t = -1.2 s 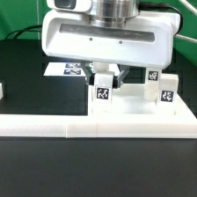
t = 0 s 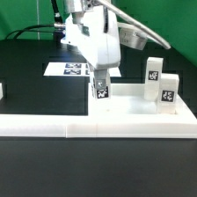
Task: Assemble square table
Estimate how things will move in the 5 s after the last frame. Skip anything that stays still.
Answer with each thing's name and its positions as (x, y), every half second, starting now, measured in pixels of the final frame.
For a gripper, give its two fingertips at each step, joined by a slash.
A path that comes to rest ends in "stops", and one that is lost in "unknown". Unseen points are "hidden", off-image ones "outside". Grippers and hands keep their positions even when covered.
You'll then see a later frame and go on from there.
gripper: (97, 84)/(100, 88) (103, 83)/(99, 89) (94, 82)/(110, 89) (88, 85)/(116, 90) (91, 87)/(113, 90) (97, 87)/(106, 90) (105, 86)/(102, 91) (96, 86)/(112, 94) (89, 87)/(121, 93) (80, 85)/(117, 87) (91, 85)/(106, 87)

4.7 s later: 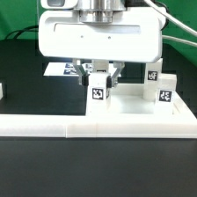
gripper: (85, 85)/(111, 87) (95, 86)/(107, 89) (103, 84)/(102, 90) (103, 84)/(99, 89) (102, 83)/(95, 90) (101, 80)/(110, 93) (91, 81)/(115, 92) (86, 86)/(120, 92) (93, 87)/(111, 91) (96, 86)/(111, 91) (95, 86)/(111, 91)

